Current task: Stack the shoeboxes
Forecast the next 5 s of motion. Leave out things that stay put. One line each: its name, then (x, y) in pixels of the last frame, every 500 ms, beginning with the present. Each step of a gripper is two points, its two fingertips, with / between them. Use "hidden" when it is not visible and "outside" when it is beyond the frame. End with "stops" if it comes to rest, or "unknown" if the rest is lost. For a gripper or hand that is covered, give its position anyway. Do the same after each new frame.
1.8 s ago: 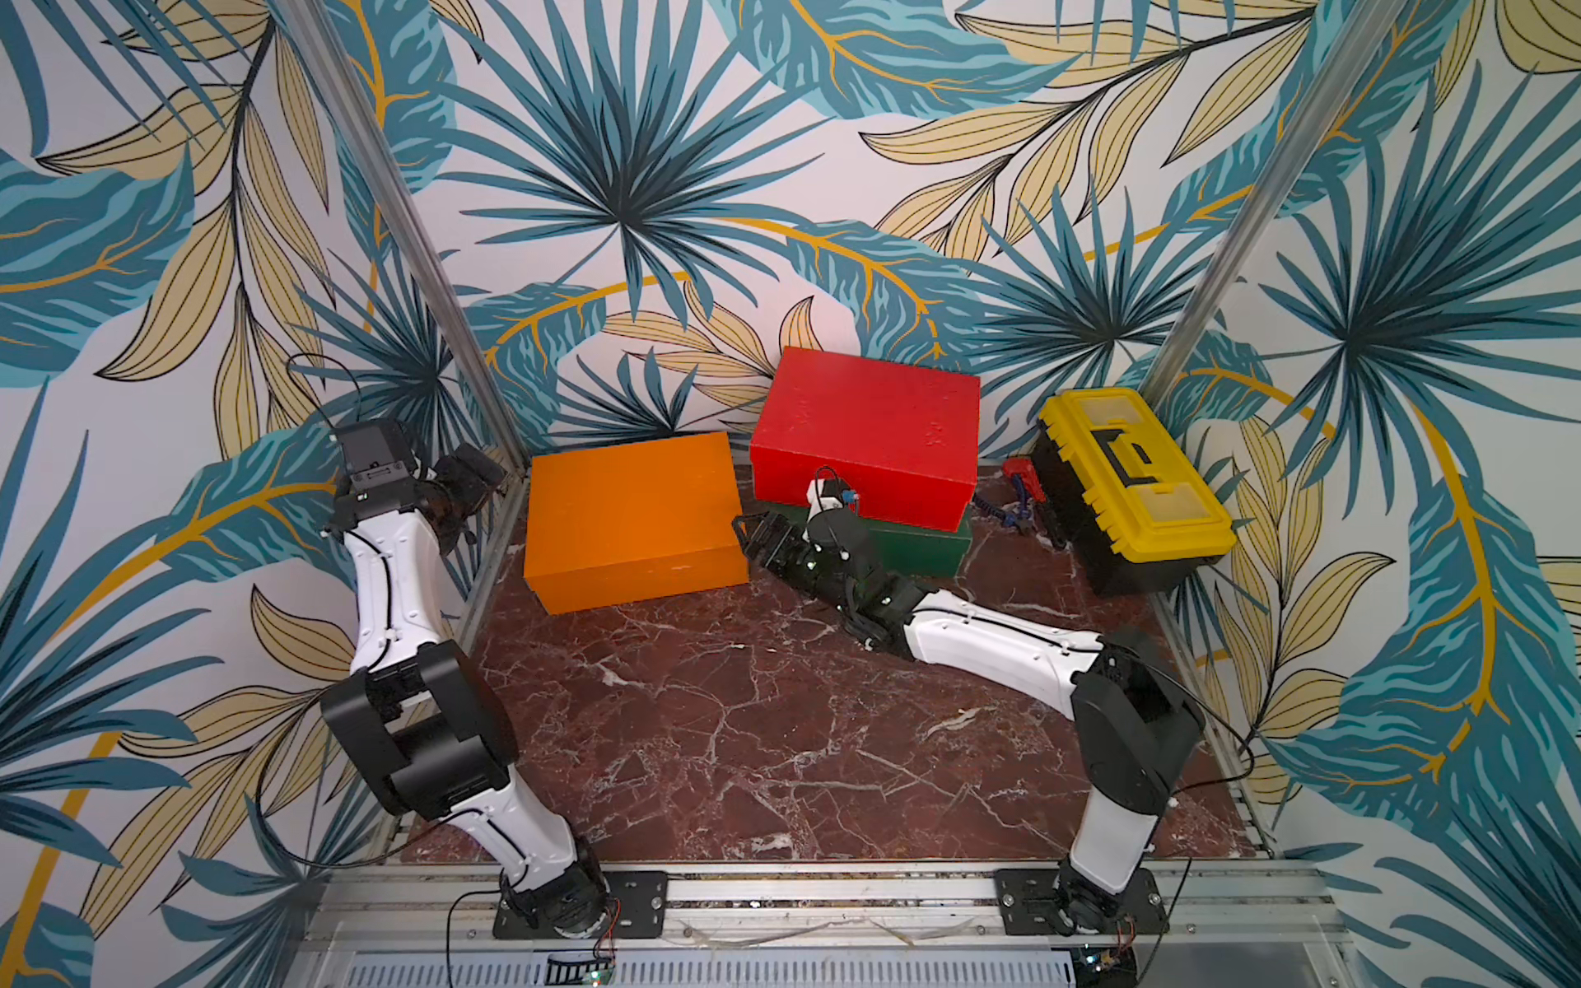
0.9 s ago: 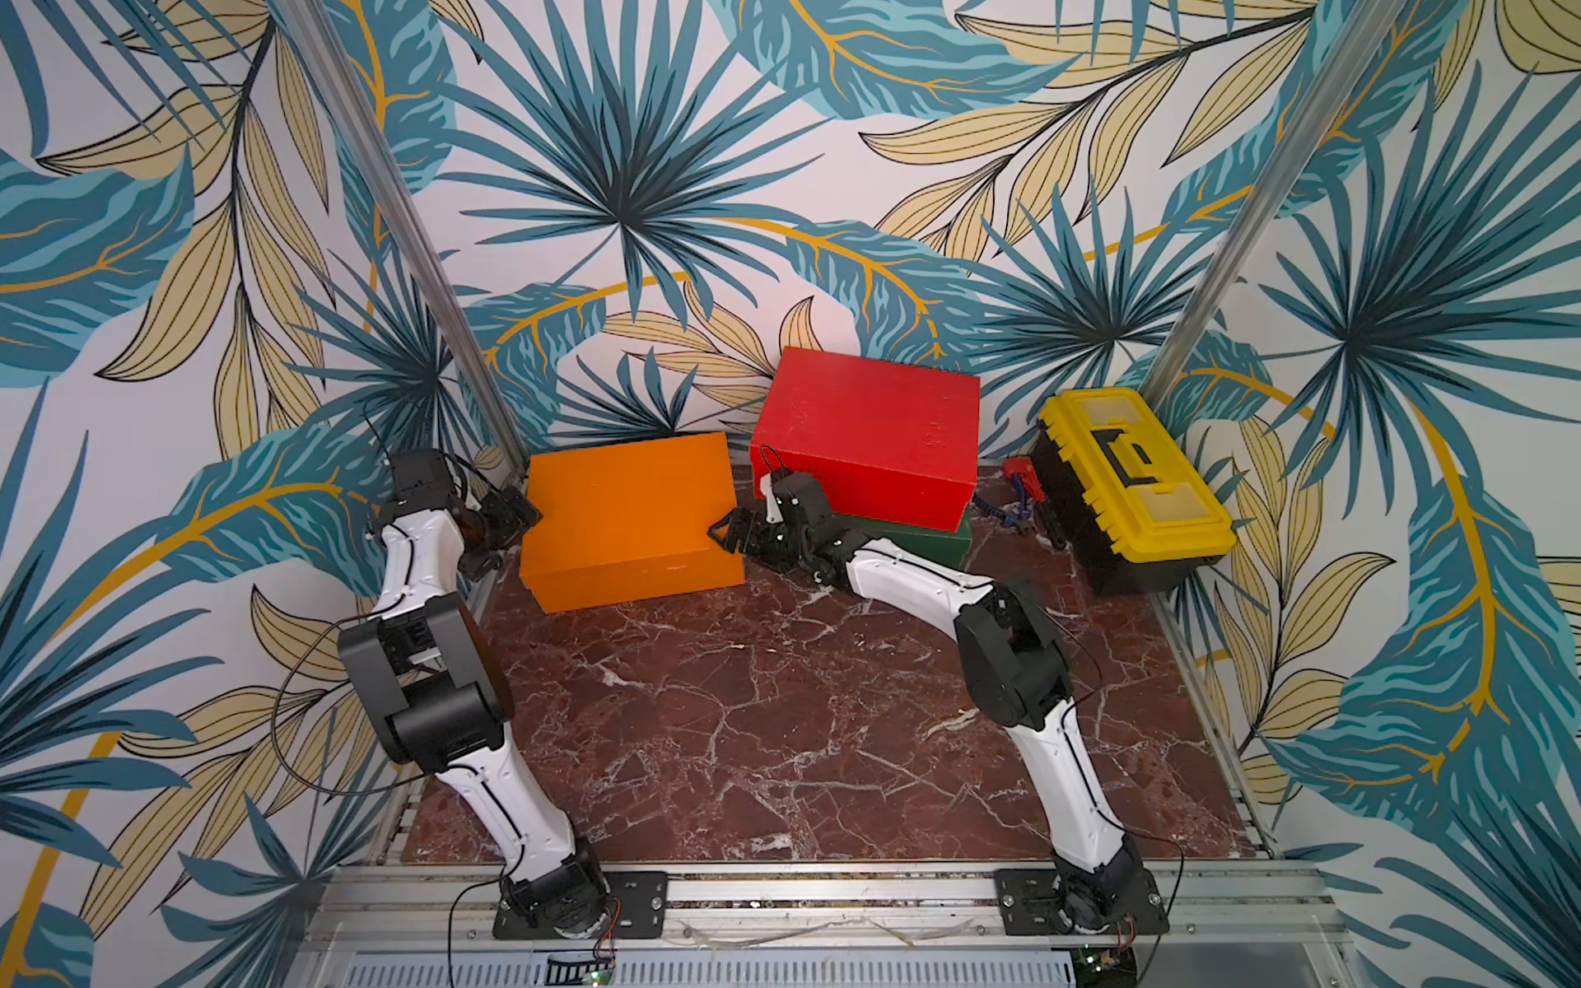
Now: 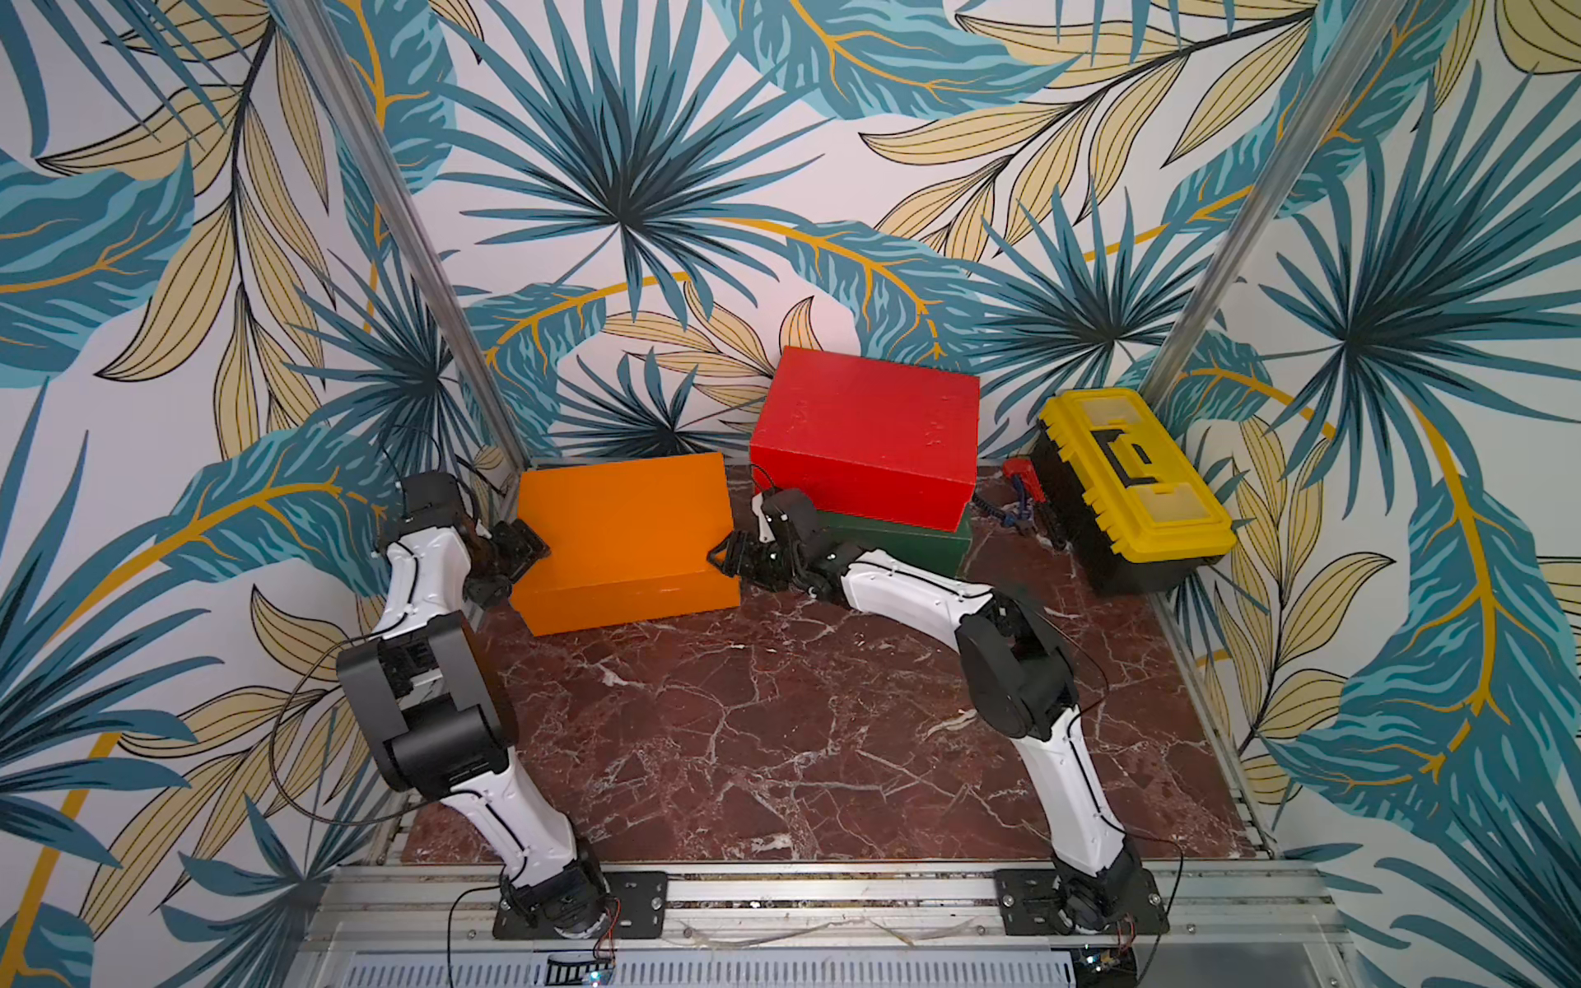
orange shoebox: (625, 541) (635, 608) (713, 613) (786, 618) (819, 623) (822, 627) (820, 627) stops
robot's left gripper: (516, 589)/(551, 551) (515, 668)/(559, 624) (566, 677)/(624, 637) (656, 642)/(716, 621) (687, 645)/(744, 623) (686, 641)/(743, 619) (698, 606)/(744, 589) (710, 616)/(751, 597) (717, 617)/(760, 595) (716, 616)/(760, 593) (709, 589)/(755, 569)
robot's right gripper: (707, 556)/(734, 564) (720, 623)/(750, 626) (779, 675)/(809, 677) (849, 683)/(886, 687) (879, 688)/(922, 691) (918, 635)/(956, 649) (907, 627)/(936, 643) (900, 624)/(925, 641) (896, 625)/(930, 647) (888, 620)/(921, 641) (877, 632)/(914, 651)

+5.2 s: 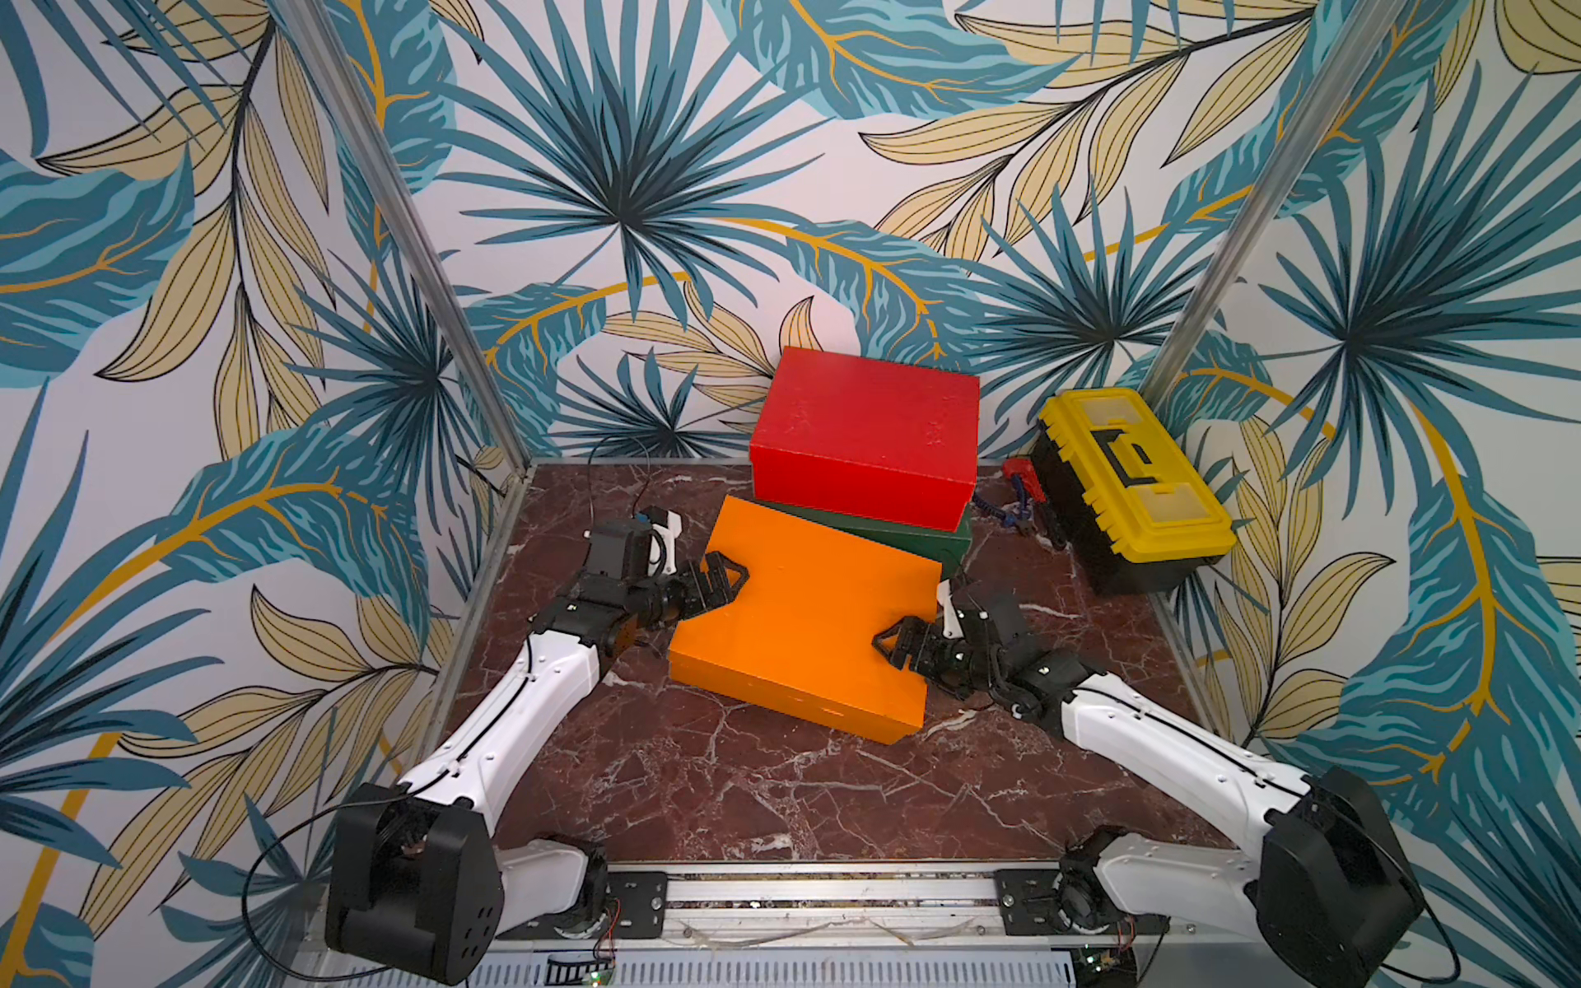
orange shoebox: (810, 617) (802, 615) (803, 595) (820, 544) (852, 489) (874, 440) (881, 396) stops
robot's left gripper: (701, 595)/(749, 575) (688, 606)/(739, 586) (687, 593)/(734, 574) (696, 532)/(747, 513) (723, 475)/(777, 458) (764, 407)/(814, 390) (766, 377)/(820, 360) (763, 382)/(812, 362) (773, 376)/(826, 353) (777, 373)/(826, 349) (768, 371)/(814, 347)
robot's right gripper: (871, 637)/(910, 655) (868, 622)/(911, 634) (875, 589)/(918, 602) (892, 542)/(938, 555) (923, 500)/(974, 517) (953, 433)/(1003, 456) (947, 389)/(990, 415) (938, 373)/(977, 401) (948, 360)/(990, 394) (969, 340)/(1007, 376) (961, 355)/(1000, 390)

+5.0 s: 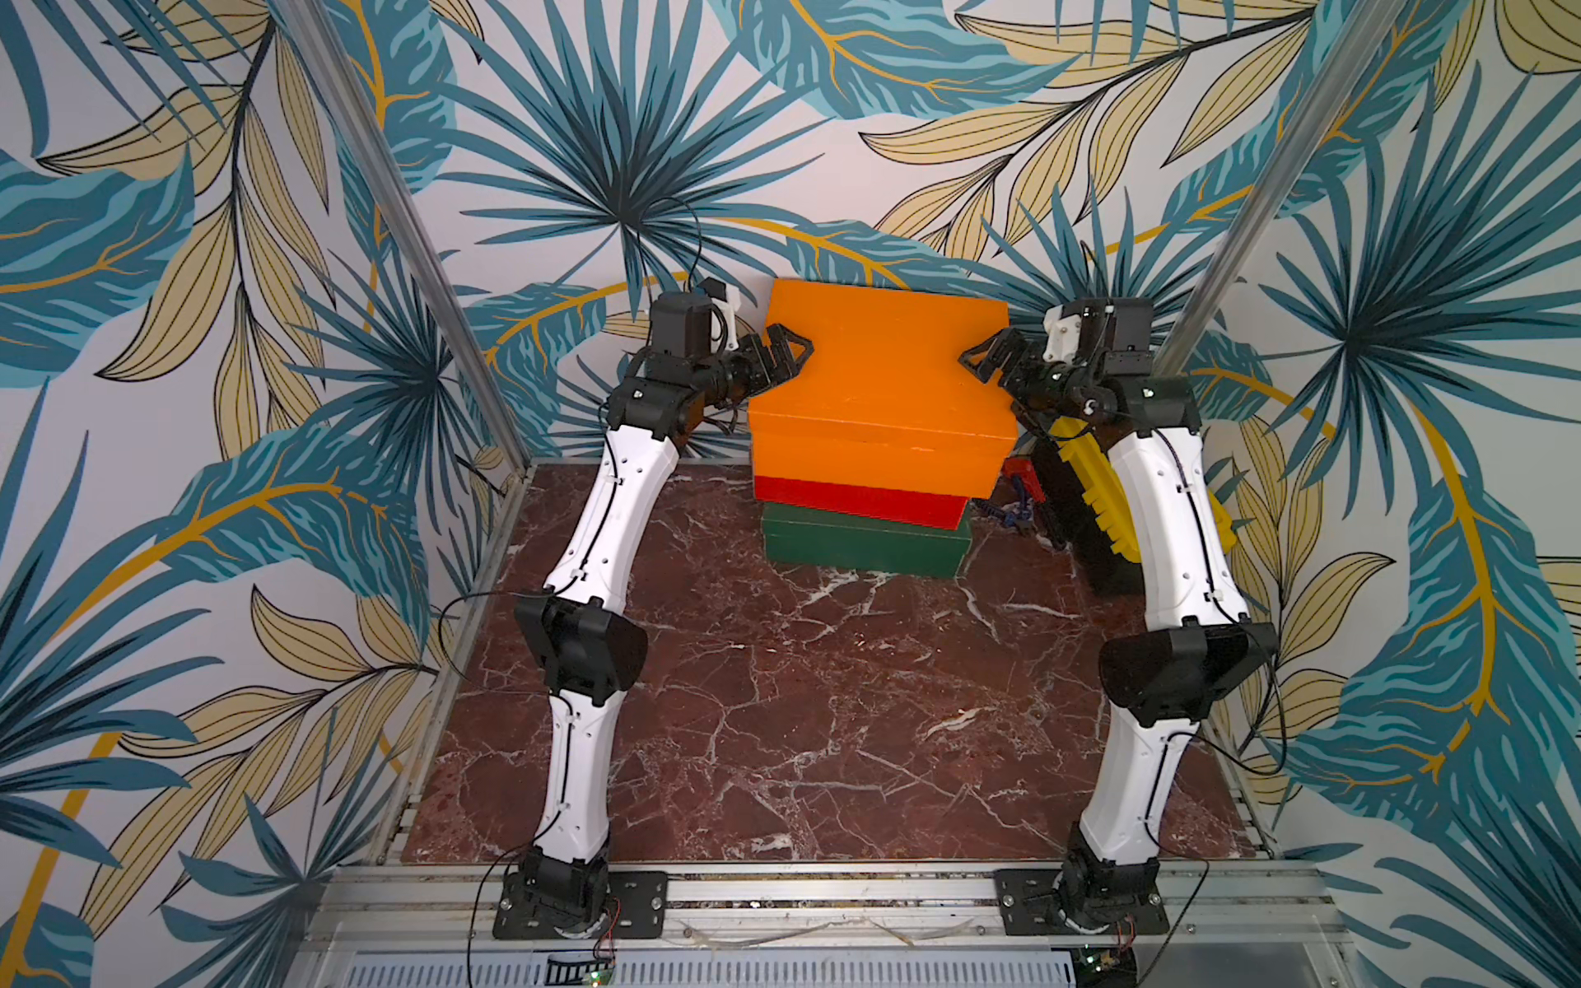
robot's left gripper: (768, 371)/(814, 347) (758, 374)/(800, 349) (742, 376)/(783, 350) (725, 377)/(765, 351) (696, 394)/(742, 380) (699, 453)/(744, 472) (717, 464)/(759, 497) (733, 441)/(768, 473) (704, 400)/(753, 438) (689, 333)/(741, 347) (740, 314)/(774, 315)
robot's right gripper: (961, 355)/(1000, 390) (964, 365)/(1003, 398) (972, 363)/(1011, 396) (977, 363)/(1017, 396) (1015, 394)/(1059, 424) (1008, 472)/(1048, 480) (970, 477)/(1013, 467) (966, 460)/(1010, 451) (1046, 386)/(1103, 382) (982, 331)/(1024, 328) (950, 318)/(990, 313)

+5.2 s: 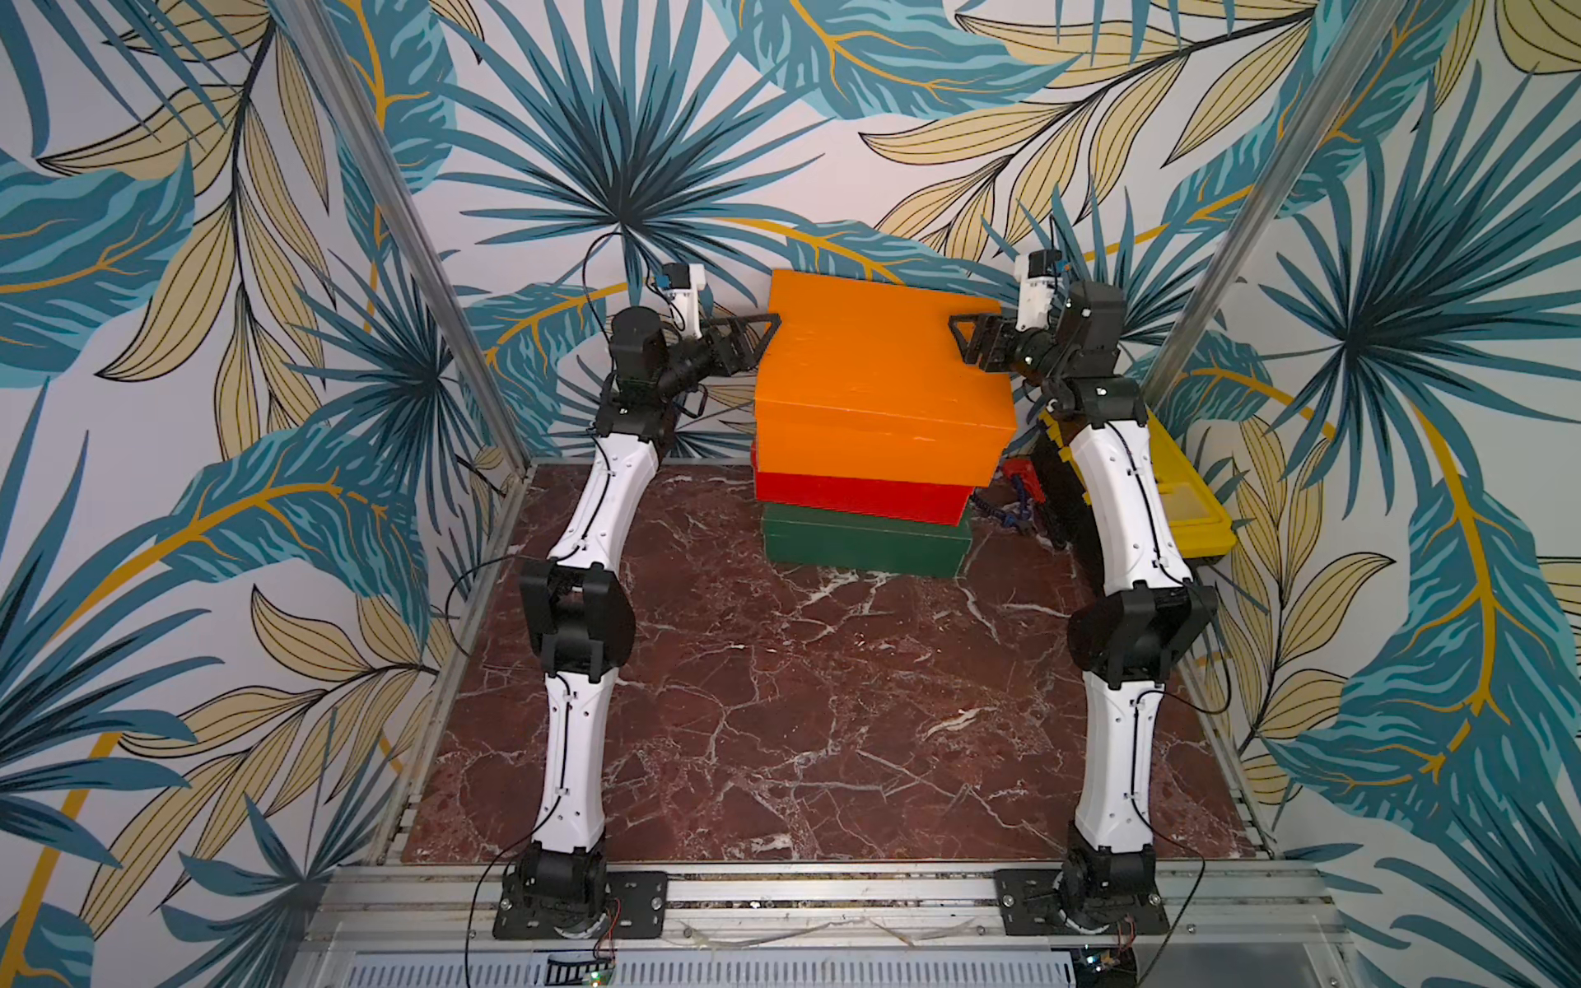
orange shoebox: (884, 380) (882, 385) (882, 385) (882, 385) (882, 385) (882, 385) (876, 385) (878, 399) (880, 421) (880, 443) (882, 452)
red shoebox: (867, 437) (867, 437) (867, 437) (867, 437) (867, 437) (867, 437) (861, 437) (864, 451) (865, 472) (865, 493) (868, 501)
green shoebox: (865, 504) (865, 504) (865, 504) (865, 504) (865, 504) (865, 504) (859, 504) (861, 516) (862, 537) (862, 559) (862, 568)
robot's left gripper: (740, 319)/(775, 316) (728, 330)/(769, 325) (726, 328)/(768, 323) (689, 334)/(737, 340) (631, 459)/(656, 429) (710, 509)/(721, 486) (753, 516)/(766, 495) (751, 534)/(767, 513) (742, 575)/(763, 555) (720, 578)/(742, 556) (703, 535)/(722, 514)
robot's right gripper: (952, 318)/(989, 313) (963, 319)/(1004, 319) (1000, 346)/(1040, 359) (1020, 376)/(1063, 387) (1057, 445)/(1080, 468) (990, 492)/(1000, 509) (958, 496)/(968, 512) (957, 520)/(966, 536) (966, 553)/(976, 569) (983, 538)/(996, 554) (990, 504)/(1004, 519)

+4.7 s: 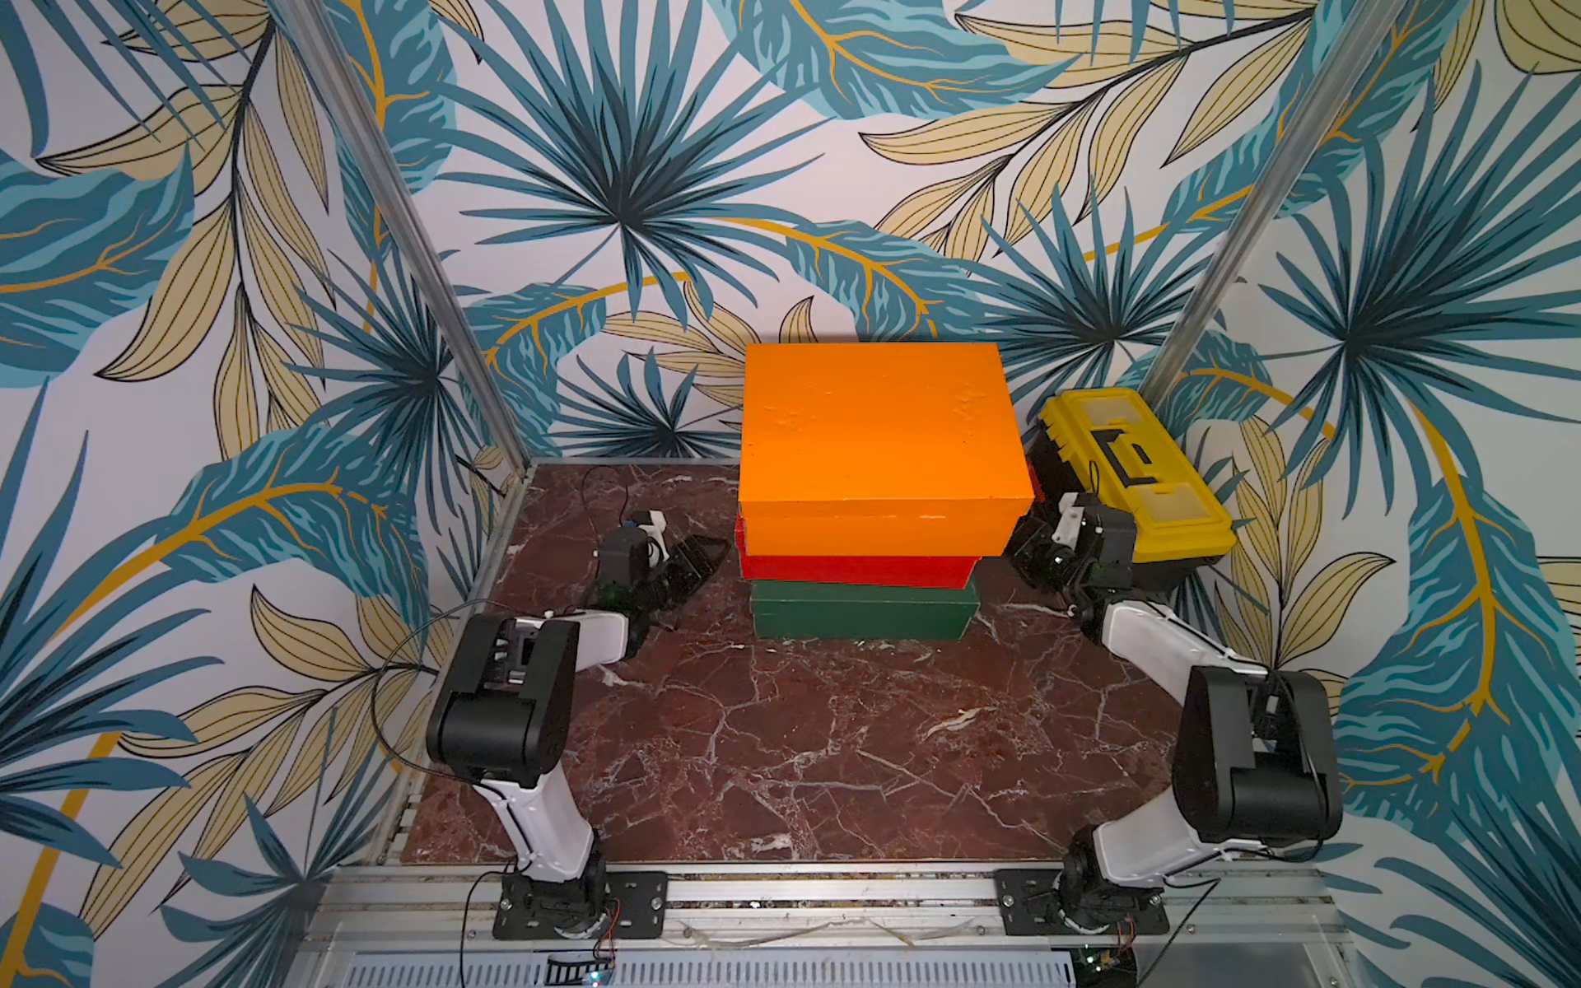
robot's left gripper: (705, 566)/(725, 544) (733, 531)/(753, 512) (737, 535)/(761, 516) (738, 545)/(763, 526) (733, 551)/(759, 532) (730, 555)/(758, 536) (707, 537)/(736, 519) (717, 573)/(756, 588) (730, 580)/(778, 598) (736, 551)/(787, 568) (745, 543)/(796, 561)
robot's right gripper: (994, 518)/(1008, 533) (979, 507)/(993, 521) (983, 518)/(997, 532) (989, 521)/(1005, 535) (986, 517)/(1001, 532) (987, 518)/(1002, 532) (1041, 511)/(1062, 528) (1052, 531)/(1075, 547) (1020, 527)/(1042, 541) (1017, 516)/(1039, 530) (1018, 497)/(1040, 511)

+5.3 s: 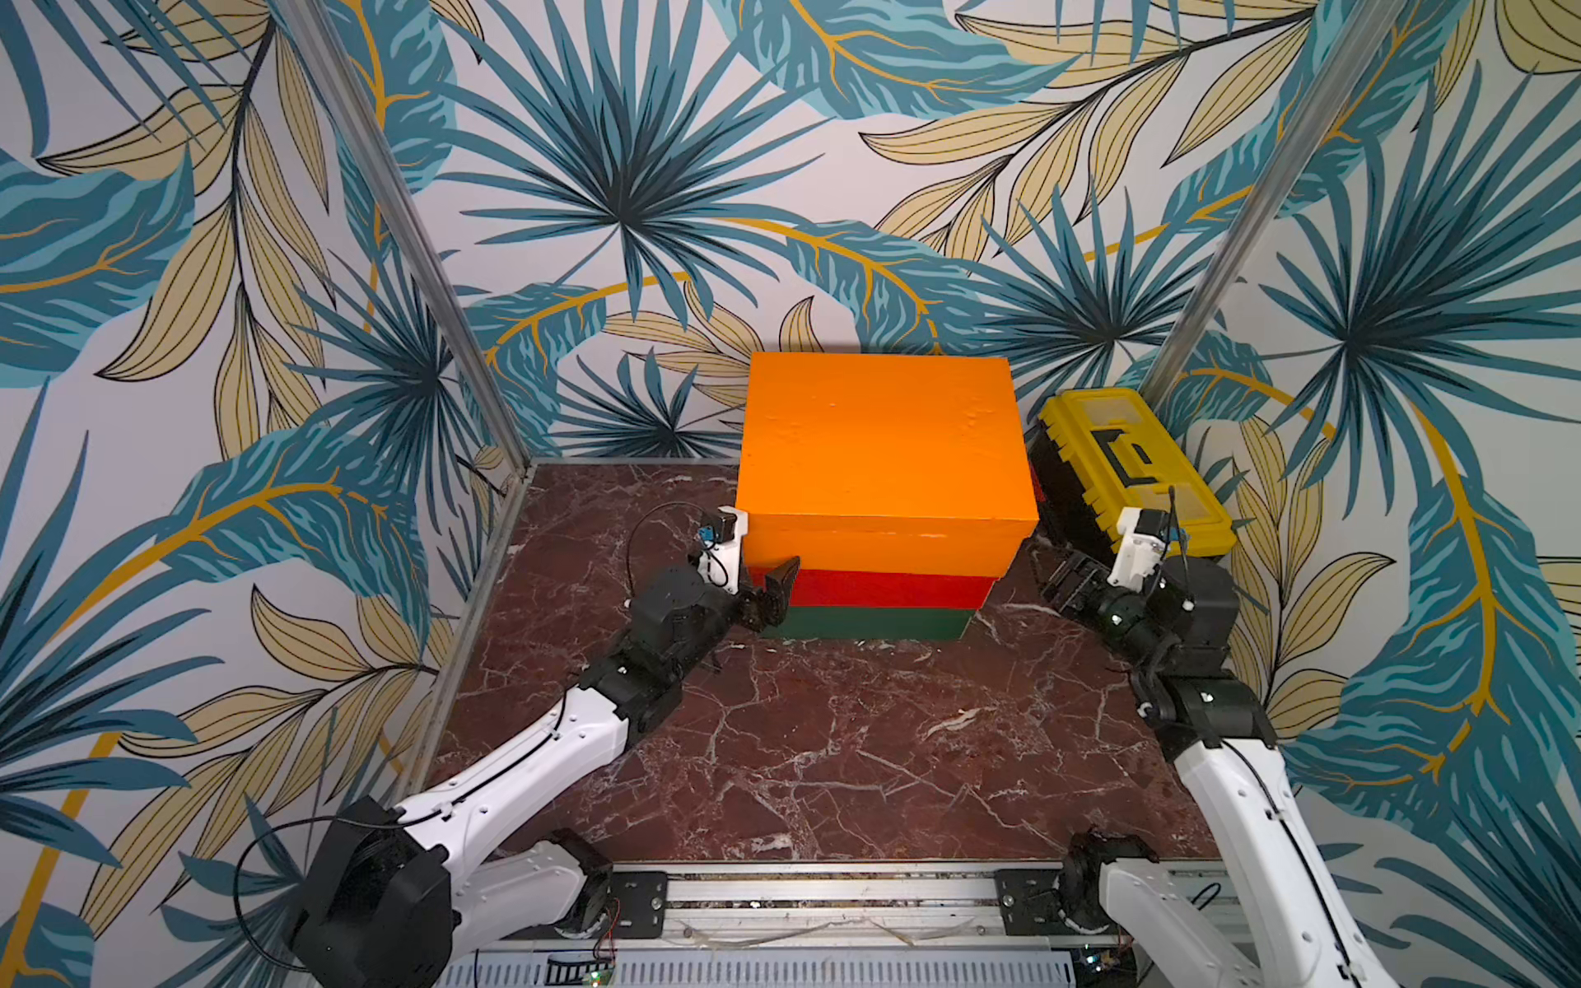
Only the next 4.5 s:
robot's left gripper: (746, 544)/(797, 562) (747, 544)/(798, 562) (748, 544)/(799, 562) (715, 509)/(775, 536) (704, 355)/(773, 373) (729, 319)/(787, 332) (722, 338)/(772, 344) (731, 341)/(778, 346) (724, 344)/(777, 348) (543, 400)/(622, 388)
robot's right gripper: (1029, 547)/(1057, 558) (985, 558)/(1012, 563) (995, 548)/(1025, 556) (1052, 497)/(1089, 501) (1052, 333)/(1070, 333) (971, 306)/(989, 306) (952, 335)/(967, 335) (975, 354)/(989, 356) (1008, 327)/(1034, 331) (1091, 456)/(1161, 481)

